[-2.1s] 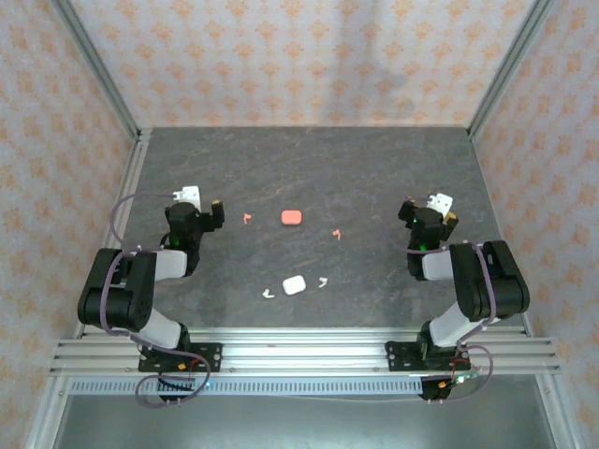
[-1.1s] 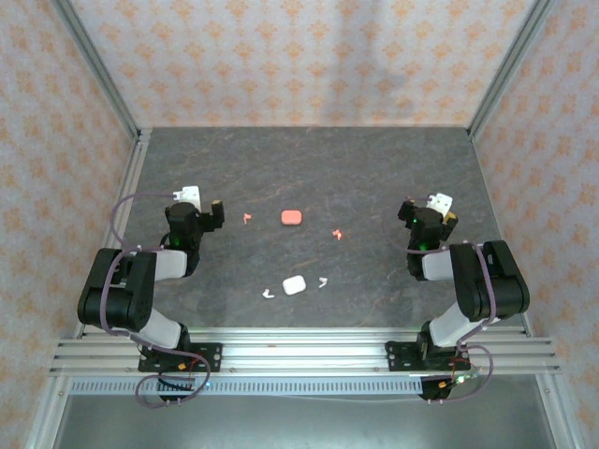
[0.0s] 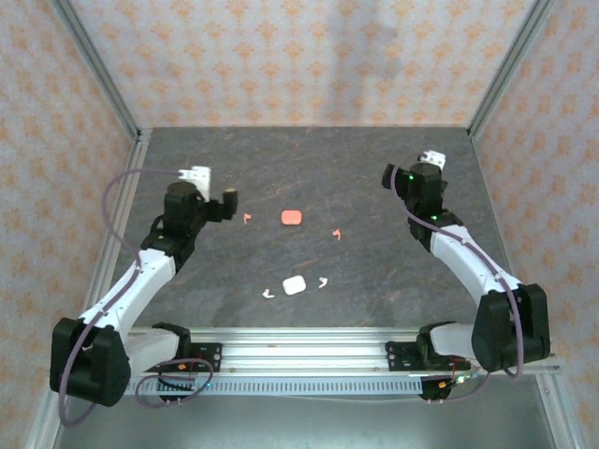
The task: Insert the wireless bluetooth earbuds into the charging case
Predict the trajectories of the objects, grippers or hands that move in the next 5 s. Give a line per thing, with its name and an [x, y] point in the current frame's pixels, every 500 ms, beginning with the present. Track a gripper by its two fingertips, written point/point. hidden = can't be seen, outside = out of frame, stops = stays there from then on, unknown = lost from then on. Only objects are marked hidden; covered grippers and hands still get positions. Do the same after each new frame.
white charging case: [294, 285] [294, 285] [294, 285] hidden hidden [287, 285] hidden [316, 243] hidden hidden hidden
robot's left gripper: [195, 187]/[230, 191] [274, 253]/[286, 285] [282, 265]/[291, 294] [295, 271]/[303, 295] [295, 273]/[301, 288] [291, 272]/[295, 284] [301, 241]/[304, 255] [317, 236]/[320, 250] [323, 236]/[325, 250] stops
robot's right gripper: [395, 168]/[428, 179] [354, 231]/[384, 240] [355, 236]/[385, 247] [354, 238]/[383, 250] [354, 237]/[383, 249] [350, 232]/[377, 246] [336, 228]/[352, 241] [323, 229]/[333, 238] [318, 235]/[328, 242] [318, 242]/[325, 245] [320, 242]/[323, 243]

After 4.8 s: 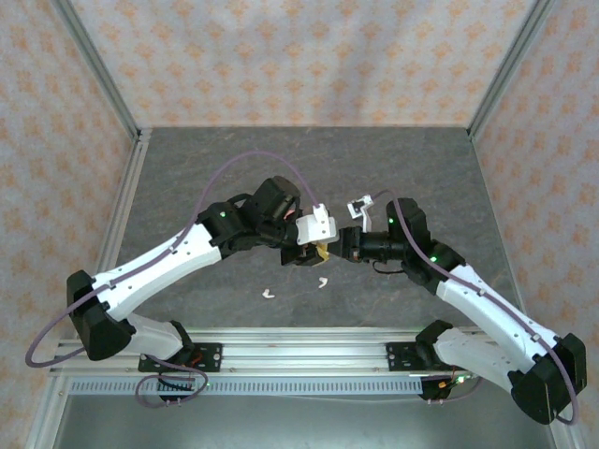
white charging case: hidden [315, 236] [310, 210] [299, 183] [299, 181] [300, 187] [303, 205] [279, 219] [225, 223] [192, 234] [191, 238]
robot's left gripper: [324, 240]/[326, 254] [321, 216]/[330, 243] [284, 188]/[304, 199] [287, 186]/[296, 185] [291, 182]/[296, 181] [295, 187]/[297, 188] [294, 206]/[296, 209] [275, 224]/[277, 227] [215, 228]/[219, 231] [186, 243]/[191, 245] [185, 246]/[190, 248]
robot's right gripper: [319, 244]/[322, 246] [324, 233]/[326, 234] [316, 205]/[317, 206] [307, 179]/[307, 180] [306, 175]/[306, 176] [305, 178]/[307, 181] [309, 189]/[316, 191] [325, 194]/[335, 198] [285, 266]/[296, 264] [257, 289]/[271, 280] [266, 295]/[281, 283]

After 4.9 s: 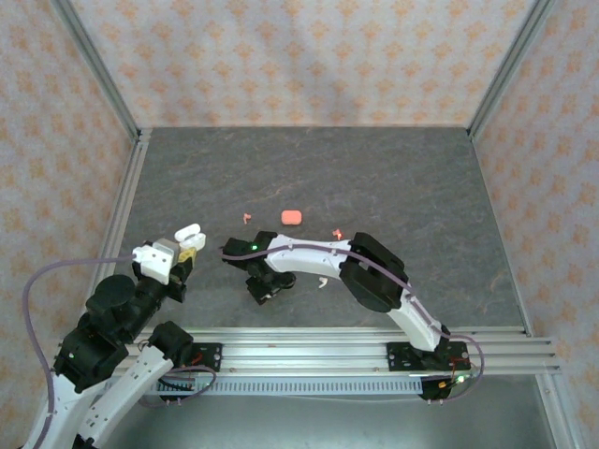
white charging case: [190, 238] [193, 239] [204, 237] [206, 236] [207, 236] [206, 237] [221, 246] [236, 254] [240, 254] [245, 245] [253, 231]
white earbud: [268, 295] [279, 283] [289, 276] [289, 276] [289, 276] hidden [285, 279] [285, 279] [286, 279] hidden hidden
robot's left gripper: [185, 246]/[190, 248] [188, 247]/[193, 249] [199, 244]/[203, 246] [201, 243]/[205, 245] [201, 243]/[205, 245] [201, 244]/[205, 246] [215, 251]/[218, 254] [230, 260]/[233, 264] [233, 257]/[235, 261] [234, 258]/[237, 261] [239, 250]/[242, 253]
robot's right gripper: [266, 297]/[281, 285] [274, 282]/[287, 275] [284, 271]/[298, 271] [290, 267]/[295, 267] [296, 268]/[297, 268] [290, 282]/[291, 282] [291, 274]/[294, 274] [277, 269]/[294, 268] [280, 275]/[294, 274] [284, 276]/[290, 275] [294, 255]/[299, 255]

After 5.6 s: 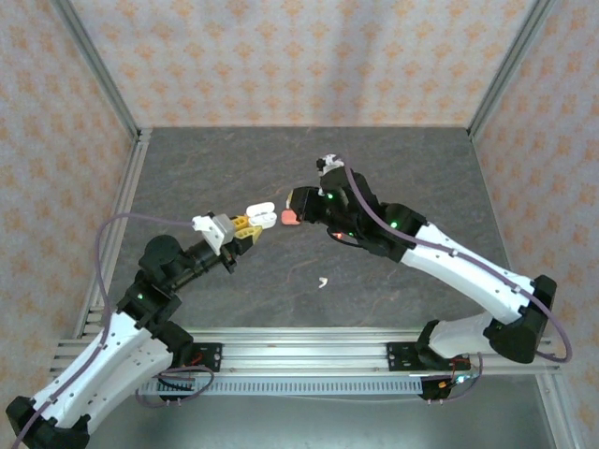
white charging case: [262, 215] [263, 211] [264, 208] [264, 207] [265, 204] [264, 203] [263, 204] [264, 204] [265, 208] [265, 216] [257, 234]
white earbud: hidden hidden [257, 205] [256, 205] hidden hidden [257, 207] [257, 208] [259, 213] [259, 221] [252, 238]
robot's left gripper: [255, 222]/[257, 225] [257, 214]/[260, 217] [257, 213]/[260, 216] [257, 212]/[260, 215] [256, 209]/[259, 212] [257, 209]/[260, 212] [255, 209]/[258, 212] [257, 211]/[260, 215] [258, 212]/[260, 215] [257, 222]/[260, 225] [251, 239]/[253, 243]
robot's right gripper: [293, 195]/[297, 196] [279, 186]/[282, 186] [263, 200]/[265, 200] [262, 201]/[265, 200] [260, 202]/[266, 201] [253, 203]/[269, 200] [261, 199]/[273, 198] [261, 206]/[266, 205] [261, 205]/[267, 204] [314, 196]/[324, 198] [328, 275]/[339, 279]

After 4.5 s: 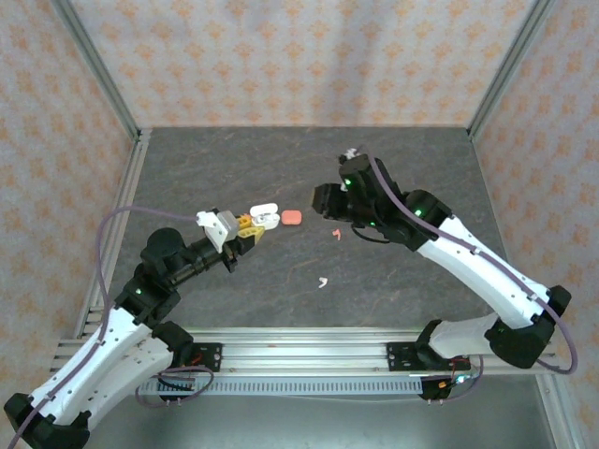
white charging case: [265, 216] [257, 234] [256, 238] [258, 239] [256, 239] [256, 239] [259, 237] [271, 230] [275, 228] [279, 226] [280, 226]
white earbud: [259, 221] [252, 238] [251, 241] [253, 242] [252, 243] [251, 243] [255, 240] [264, 233] [268, 231] [272, 228] [273, 229]
white earbud: [323, 282] [323, 282] [323, 282] [323, 282] [322, 281] [321, 274] hidden hidden hidden [285, 221] [285, 223]
robot's left gripper: [257, 222]/[260, 225] [251, 239]/[253, 243] [249, 243]/[252, 246] [251, 244]/[254, 247] [249, 245]/[252, 248] [249, 245]/[252, 248] [252, 242]/[255, 245] [262, 234]/[264, 238] [270, 231]/[272, 235] stops
robot's right gripper: [315, 197]/[325, 199] [328, 275]/[339, 279] [319, 278]/[329, 280] [321, 278]/[330, 280] [320, 278]/[326, 279] [322, 267]/[326, 267] [318, 204]/[321, 203] [297, 205]/[298, 203] [287, 215]/[288, 213] [291, 219]/[292, 217] [291, 219]/[292, 217]

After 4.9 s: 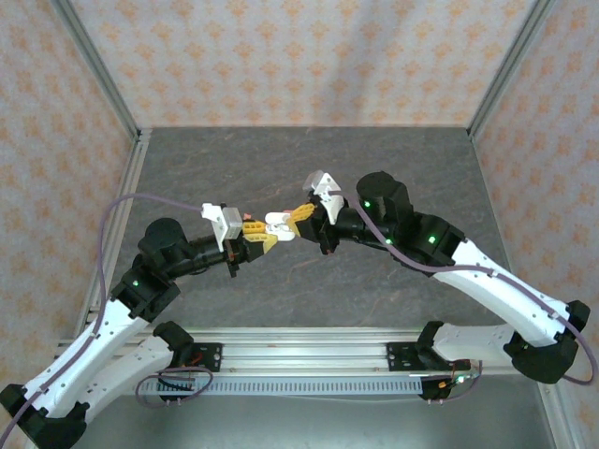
white charging case: [280, 226] [280, 226] [280, 226] [281, 227] [281, 226] [280, 224] [282, 218] [284, 210] stops
white earbud: [273, 229] [273, 229] [273, 229] [275, 229] [275, 228] [274, 226] [275, 220] [278, 213] stops
white earbud: [285, 223] [285, 223] [284, 224] [284, 227] [285, 226] [286, 224] [288, 219] [290, 213] stops
robot's left gripper: [272, 230]/[273, 234] [272, 230]/[273, 233] [272, 229]/[273, 233] [274, 230]/[275, 233] [275, 230]/[277, 234] [274, 228]/[276, 232] [273, 222]/[274, 226] [277, 216]/[279, 219] [277, 214]/[278, 218] [281, 214]/[283, 222] [282, 219]/[283, 221]
robot's right gripper: [291, 220]/[292, 217] [291, 219]/[292, 217] [290, 221]/[291, 219] [289, 226]/[290, 223] [287, 236]/[291, 223] [286, 232]/[293, 213] [293, 231]/[306, 215] [287, 221]/[293, 212] [289, 217]/[291, 213] [287, 220]/[288, 216] [289, 224]/[293, 211]

